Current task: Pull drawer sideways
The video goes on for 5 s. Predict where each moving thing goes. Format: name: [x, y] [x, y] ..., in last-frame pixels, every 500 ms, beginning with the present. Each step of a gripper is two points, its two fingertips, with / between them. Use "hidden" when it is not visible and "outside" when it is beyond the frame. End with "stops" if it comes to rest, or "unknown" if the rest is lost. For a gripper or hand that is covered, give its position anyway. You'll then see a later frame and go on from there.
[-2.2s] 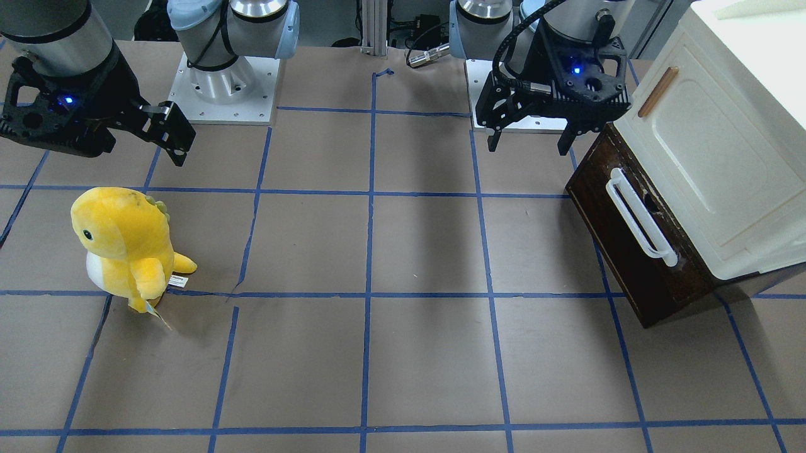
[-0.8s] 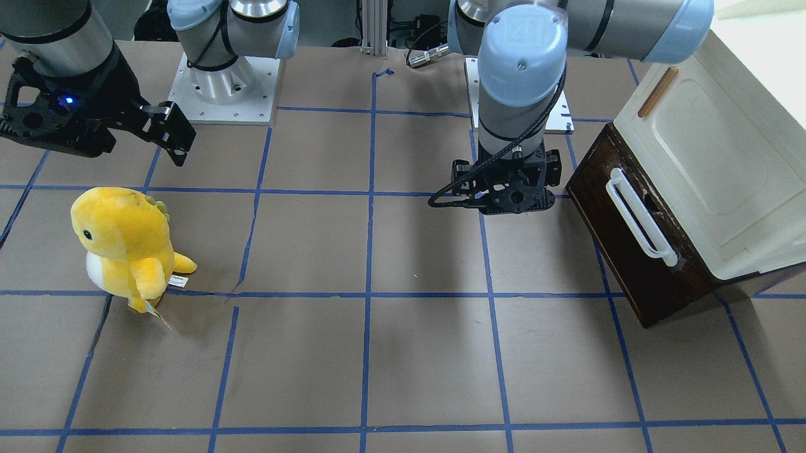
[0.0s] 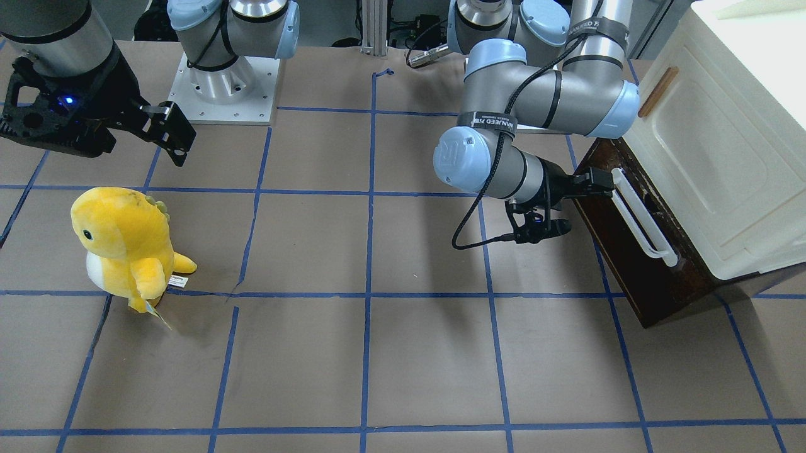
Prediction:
robot's left gripper: [609, 192]/[563, 206] [641, 200]/[599, 215] [644, 220]/[608, 231] [645, 224]/[618, 232] [648, 221]/[623, 227] [646, 221]/[627, 226] [643, 221]/[632, 225] [642, 222]/[633, 225] [641, 224]/[631, 227] [634, 226]/[625, 229] [630, 227]/[621, 230]

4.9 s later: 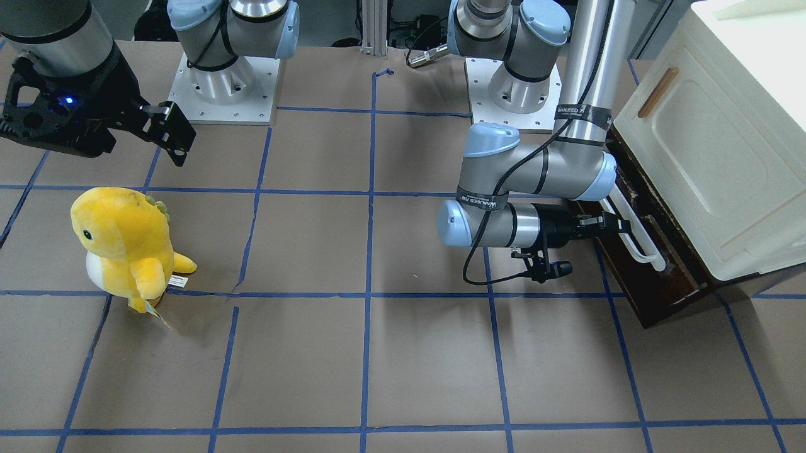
dark brown drawer with white handle: [693, 210] [688, 211] [686, 212] [683, 212] [681, 213] [681, 213] [681, 213] [679, 213] [675, 214] [672, 214] [668, 215]
robot's left gripper: [631, 227]/[621, 230] [627, 228]/[617, 231] [622, 230]/[613, 233] [618, 232]/[609, 234] [618, 232]/[609, 234] [618, 232]/[609, 234] [620, 231]/[611, 234] [619, 232]/[610, 235] [613, 233]/[604, 235] [610, 233]/[601, 235] [605, 234]/[597, 236]

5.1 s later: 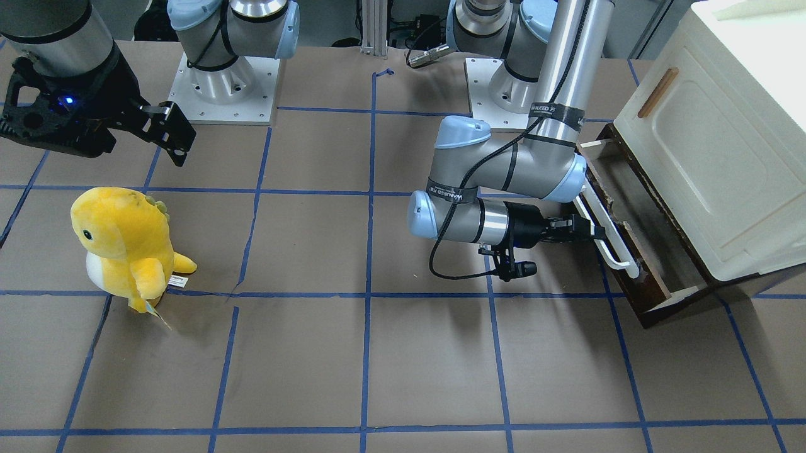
dark brown drawer with white handle: [667, 215] [663, 216] [659, 217] [656, 217] [652, 218] [649, 219] stops
robot's left gripper: [605, 234]/[597, 236] [600, 234]/[592, 236] [596, 235]/[588, 237] [592, 237]/[584, 238] [590, 237]/[582, 239] [587, 237]/[580, 239] [585, 235]/[577, 236] [592, 231]/[562, 242] [588, 208]/[540, 223] [562, 164]/[501, 175] [550, 141]/[489, 143]

